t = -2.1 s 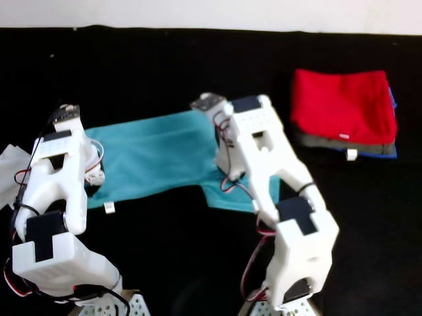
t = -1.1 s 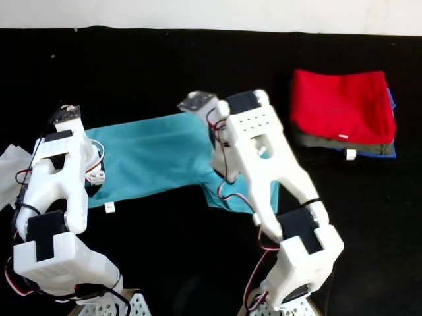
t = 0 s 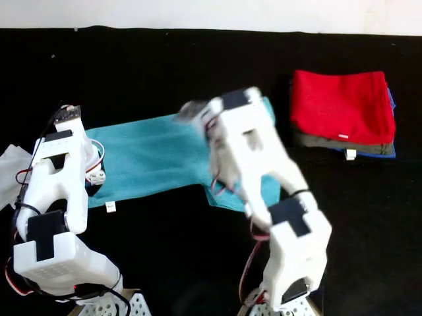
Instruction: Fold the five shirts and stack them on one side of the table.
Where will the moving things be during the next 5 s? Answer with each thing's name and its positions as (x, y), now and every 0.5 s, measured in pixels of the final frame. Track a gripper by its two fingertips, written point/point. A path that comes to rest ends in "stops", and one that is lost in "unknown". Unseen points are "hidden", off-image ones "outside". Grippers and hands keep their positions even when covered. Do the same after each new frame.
teal shirt: (186, 155) (186, 155) (186, 155) (183, 151) (180, 147) stops
right gripper: (228, 184)/(236, 180) (230, 191)/(238, 188) (232, 199)/(240, 197) (231, 170)/(238, 168) (232, 135)/(239, 132) (242, 115)/(250, 113) (243, 119)/(251, 116) (245, 122)/(253, 119) (247, 123)/(255, 121) (249, 122)/(256, 120) (258, 122)/(266, 119)

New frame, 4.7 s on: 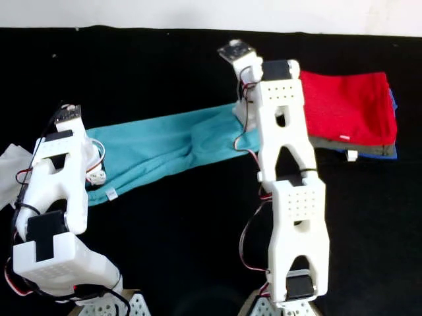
teal shirt: (178, 145) (178, 145) (178, 145) (178, 145) (178, 145) (178, 145) (178, 145) (178, 145) (159, 149) (150, 149) (165, 146)
left gripper: (90, 192)/(83, 192) (90, 192)/(83, 192) (93, 189)/(84, 191) (105, 179)/(87, 185) (106, 180)/(87, 186) (100, 171)/(76, 177) (99, 169)/(73, 174) (103, 174)/(78, 177) (76, 172)/(62, 173) (83, 150)/(76, 149) (139, 132)/(132, 131)
right gripper: (249, 122)/(257, 119) (263, 121)/(271, 119) (271, 119)/(279, 116) (256, 111)/(264, 108) (251, 119)/(259, 116) (255, 110)/(264, 107) (265, 103)/(277, 99) (286, 117)/(300, 113) (301, 157)/(316, 154) (307, 197)/(320, 195) (307, 215)/(320, 215)

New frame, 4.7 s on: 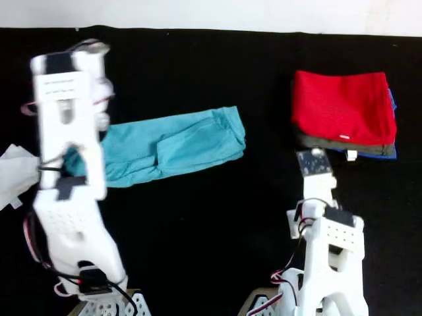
teal shirt: (153, 147) (174, 145) (194, 143) (196, 142) stops
left gripper: (100, 136)/(93, 135) (165, 130)/(158, 129) (230, 125)/(224, 122) (212, 127)/(204, 124) (217, 123)/(208, 121) (222, 119)/(211, 117) (218, 113)/(203, 110) (184, 98)/(167, 98) (159, 111)/(143, 111) (144, 137)/(130, 139) (129, 163)/(118, 167)
right gripper: (307, 213)/(320, 213) (307, 217)/(320, 216) (307, 220)/(320, 219) (307, 220)/(320, 219) (307, 220)/(320, 219) (307, 220)/(320, 219) (307, 220)/(320, 219) (307, 220)/(320, 219) (307, 217)/(320, 216) (306, 209)/(320, 207) (305, 200)/(319, 199)

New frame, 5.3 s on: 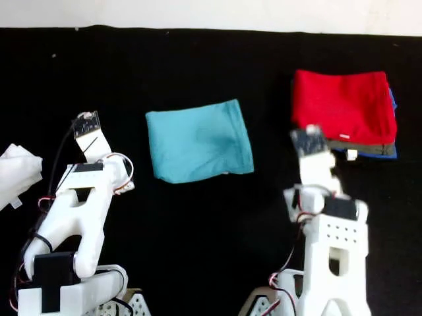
teal shirt: (199, 142) (199, 142) (200, 141) (204, 139) (212, 138) (234, 127) (297, 103) (327, 108) (334, 116) (344, 113) (355, 110)
right gripper: (304, 196)/(318, 194) (259, 138)/(281, 136) (222, 123)/(245, 122) (220, 129)/(240, 127) (235, 127)/(247, 126) (255, 108)/(263, 107) (315, 75)/(324, 76) (355, 84)/(363, 85) (363, 89)/(373, 91) (368, 79)/(382, 83) (373, 69)/(391, 74)

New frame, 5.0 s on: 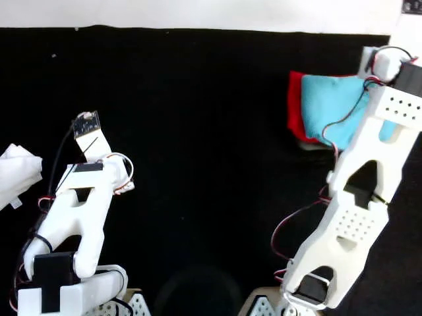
white shirt: (13, 175) (13, 175) (13, 175) (12, 175) (10, 174) (7, 170) (63, 129) (128, 121) (142, 143) (123, 157) (110, 164)
left gripper: (120, 179)/(111, 184) (120, 179)/(111, 184) (120, 179)/(111, 184) (87, 175)/(75, 181) (46, 169)/(31, 177) (23, 166)/(16, 169) (93, 99)/(85, 101) (128, 72)/(120, 74) (86, 113)/(79, 117) (46, 158)/(40, 162) (36, 184)/(30, 188)
right gripper: (373, 69)/(391, 74) (324, 110)/(344, 111) (280, 162)/(301, 159) (275, 195)/(293, 191) (275, 212)/(292, 208) (275, 219)/(291, 215) (275, 219)/(291, 215) (275, 219)/(291, 215) (274, 213)/(290, 209) (245, 193)/(262, 187) (193, 167)/(211, 157)

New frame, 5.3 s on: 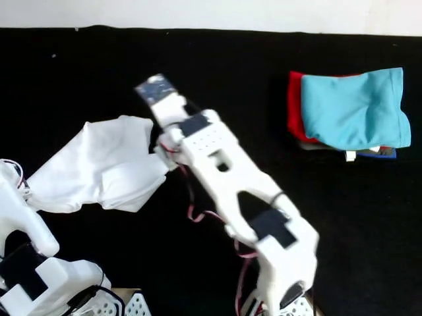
white shirt: (103, 168) (103, 168) (103, 168) (105, 167) (125, 162) (144, 157) (165, 149) (177, 145) (178, 145) (177, 147) (176, 149)
left gripper: (30, 199)/(24, 203) (30, 199)/(24, 203) (30, 199)/(24, 203) (32, 199)/(26, 203) (59, 201)/(47, 204) (85, 203)/(68, 204) (112, 196)/(86, 196) (97, 171)/(71, 177) (90, 165)/(65, 172) (129, 196)/(110, 193) (153, 215)/(136, 206)
right gripper: (162, 152)/(181, 140) (143, 160)/(157, 149) (140, 168)/(148, 162) (160, 159)/(167, 153) (190, 137)/(198, 132) (221, 115)/(229, 111) (254, 95)/(263, 92) (296, 91)/(307, 89) (303, 91)/(313, 89) (299, 94)/(309, 92) (297, 96)/(307, 94)

